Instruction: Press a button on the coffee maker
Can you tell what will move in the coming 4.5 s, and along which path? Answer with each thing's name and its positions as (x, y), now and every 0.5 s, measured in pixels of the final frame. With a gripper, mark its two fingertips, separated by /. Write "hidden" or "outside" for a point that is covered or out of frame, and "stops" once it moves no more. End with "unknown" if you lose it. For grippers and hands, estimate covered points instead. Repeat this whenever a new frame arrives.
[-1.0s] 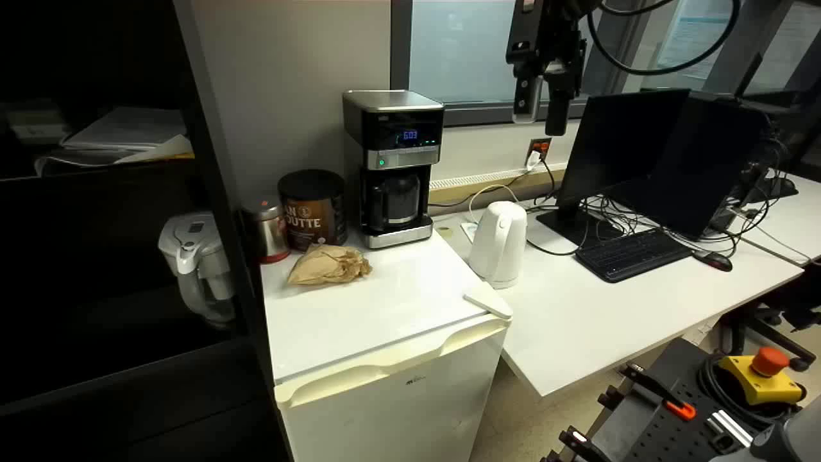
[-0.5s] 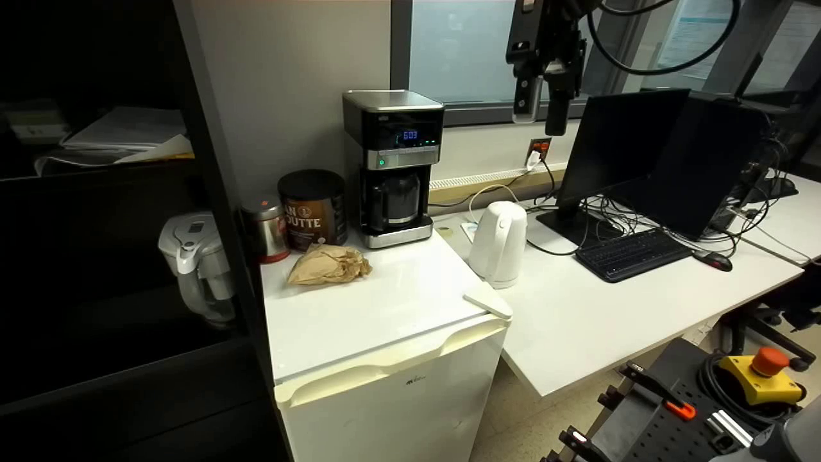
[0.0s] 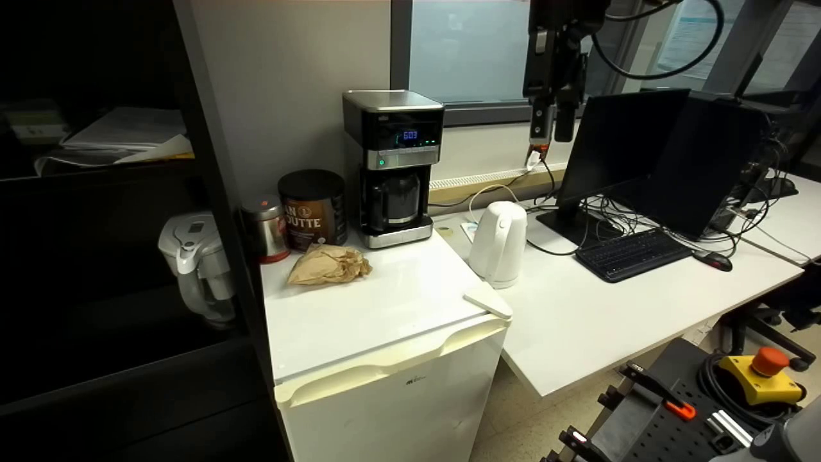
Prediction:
gripper: (563, 142)/(540, 146) (545, 150)/(532, 166) (525, 163)/(523, 172) (504, 158)/(504, 159) (482, 160)/(482, 160) (458, 157)/(458, 158) (443, 153)/(443, 153) (434, 152)/(434, 153) (431, 154)/(431, 155) (426, 157)/(426, 157)

